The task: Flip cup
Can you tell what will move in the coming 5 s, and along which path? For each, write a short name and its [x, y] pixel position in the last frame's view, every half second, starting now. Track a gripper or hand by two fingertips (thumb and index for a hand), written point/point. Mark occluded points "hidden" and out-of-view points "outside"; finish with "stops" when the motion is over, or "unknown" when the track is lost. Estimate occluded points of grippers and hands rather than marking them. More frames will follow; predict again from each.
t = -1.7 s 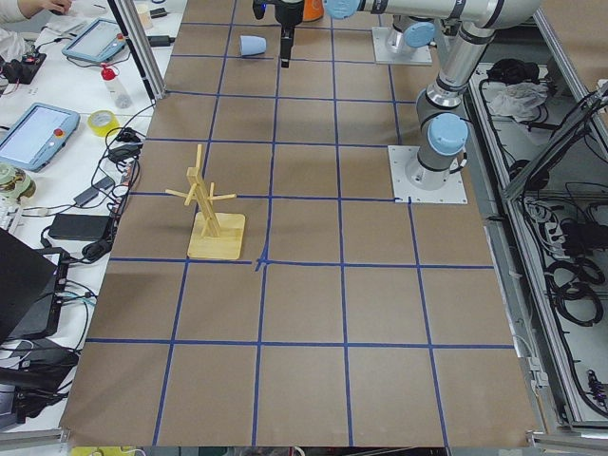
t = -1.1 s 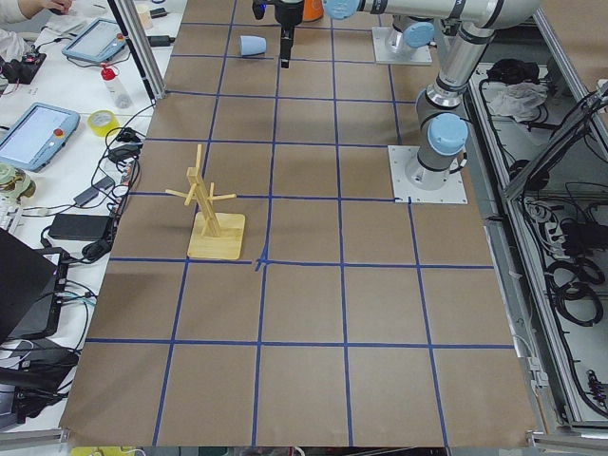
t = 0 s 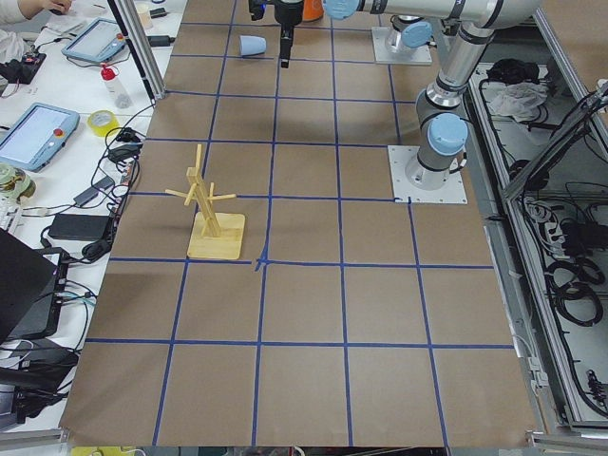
light blue cup: [253, 46] [253, 46] [253, 46] [250, 44] [249, 50] [248, 68] [246, 86] [252, 98] [259, 104] stops
robot's right gripper: [254, 23]/[255, 10] [252, 46]/[251, 34] [252, 55]/[251, 43] [251, 54]/[250, 43] [249, 52]/[241, 42] [244, 60]/[229, 52] [250, 87]/[232, 82] [262, 102]/[243, 100] [270, 102]/[248, 101] [261, 75]/[239, 68] [260, 20]/[239, 8]

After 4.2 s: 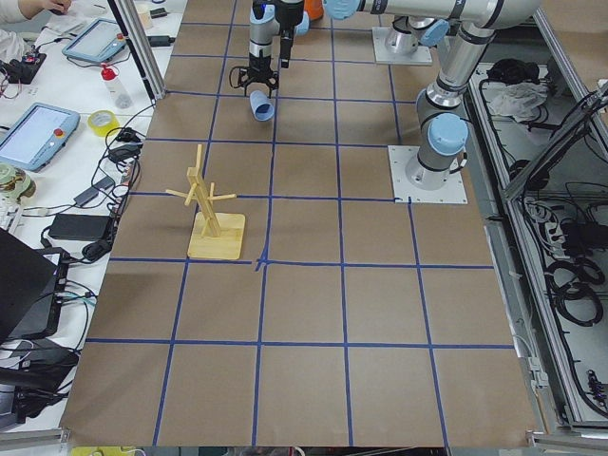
person's hand: [63, 11]/[69, 9] [63, 11]/[69, 9] [63, 11]/[69, 9] [63, 12]/[69, 9] [63, 12]/[69, 9] [63, 12]/[68, 9] [60, 18]/[69, 17] [57, 23]/[69, 25] [60, 22]/[68, 24] [59, 22]/[71, 25] [60, 21]/[74, 23]
robot's left gripper: [284, 69]/[286, 50] [283, 68]/[285, 49] [282, 65]/[284, 43] [259, 82]/[259, 55] [248, 100]/[245, 74] [251, 114]/[248, 89] [253, 114]/[250, 90] [256, 117]/[253, 93] [257, 114]/[253, 92] [253, 107]/[249, 91] [250, 95]/[250, 94]
robot's right gripper: [269, 97]/[246, 95] [257, 58]/[235, 48] [265, 2]/outside outside outside outside stops

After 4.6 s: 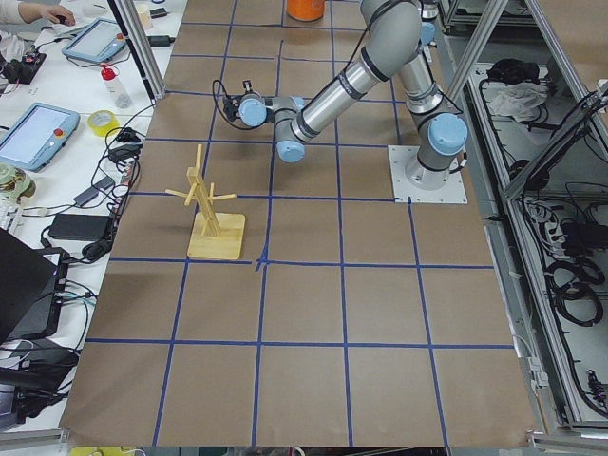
light blue cup: hidden hidden hidden [236, 94] [234, 117] [232, 141] [229, 151] [225, 154] stops
person's hand: [59, 22]/[71, 25] [61, 21]/[75, 23] [63, 19]/[79, 22] [64, 18]/[82, 20] [64, 19]/[80, 19] [64, 19]/[78, 18] [68, 18]/[84, 16] [55, 22]/[66, 20] [47, 23]/[55, 22] [47, 21]/[56, 20] [48, 17]/[58, 17]
robot's left gripper: [253, 104]/[249, 90] [250, 95]/[250, 94] [244, 88]/[244, 87] [234, 87]/[233, 85] [228, 99]/[228, 98] [232, 127]/[232, 126] [231, 139]/[231, 138] [226, 140]/[226, 140] [224, 143]/[225, 142] [225, 148]/[229, 136] [227, 134]/[234, 116]

